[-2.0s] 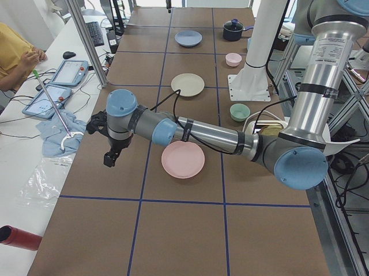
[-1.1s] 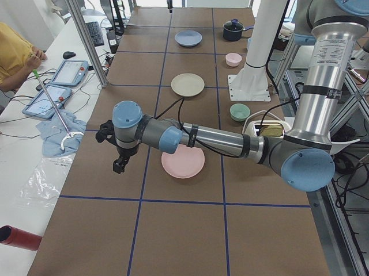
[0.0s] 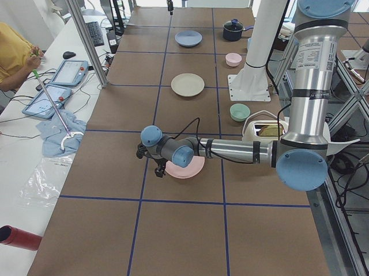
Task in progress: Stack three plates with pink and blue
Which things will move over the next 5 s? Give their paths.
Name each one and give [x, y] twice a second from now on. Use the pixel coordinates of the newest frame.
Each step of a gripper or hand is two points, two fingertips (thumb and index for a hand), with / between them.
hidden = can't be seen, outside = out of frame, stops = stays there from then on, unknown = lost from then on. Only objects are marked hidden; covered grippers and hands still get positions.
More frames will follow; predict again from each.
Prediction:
pink plate: [183, 159] [183, 159] [182, 154] [181, 144] [182, 113] [183, 83] [187, 83] stops
robot's left gripper: [165, 175]/[171, 159] [170, 180]/[176, 165] [175, 177]/[177, 172] [176, 161]/[176, 159] [175, 119]/[175, 118] [183, 90]/[183, 89] [186, 92]/[186, 89] [185, 89]/[184, 77] [176, 86]/[175, 72] stops
robot's right gripper: [172, 17]/[170, 13] [172, 18]/[170, 14] [172, 18]/[170, 14] [172, 18]/[170, 14] [172, 18]/[170, 14] [172, 18]/[170, 14] [172, 18]/[170, 15] [173, 20]/[170, 17] [179, 28]/[175, 25] [183, 33]/[180, 29] [184, 35]/[182, 33]

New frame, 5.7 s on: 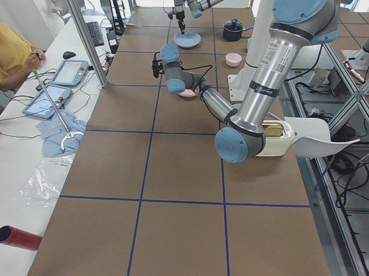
blue plate: [187, 39] [187, 49] [187, 59] [187, 68] [188, 76] [189, 82] stops
hand on the right: [39, 53]/[42, 59] [39, 53]/[42, 59] [39, 53]/[42, 58] [49, 47]/[53, 52] [71, 37]/[76, 38] [85, 29]/[90, 28] [63, 33]/[66, 35] [45, 38]/[46, 43] [43, 44]/[45, 49] [41, 49]/[43, 55] [40, 53]/[43, 59]
robot's left gripper: [176, 84]/[175, 69] [176, 85]/[175, 70] [173, 87]/[172, 71] [172, 87]/[170, 72] [172, 87]/[170, 72] [169, 96]/[170, 81] [159, 123]/[165, 108] [141, 155]/[151, 141] [136, 173]/[147, 158] [136, 177]/[147, 161] [135, 178]/[147, 162]
robot's right gripper: [183, 35]/[183, 35] [182, 34]/[182, 34] [184, 55]/[184, 55] [190, 67]/[191, 67] [191, 70]/[191, 68] [184, 60]/[186, 57] [179, 46]/[178, 41] [175, 29]/[175, 25] [175, 21]/[174, 17] stops

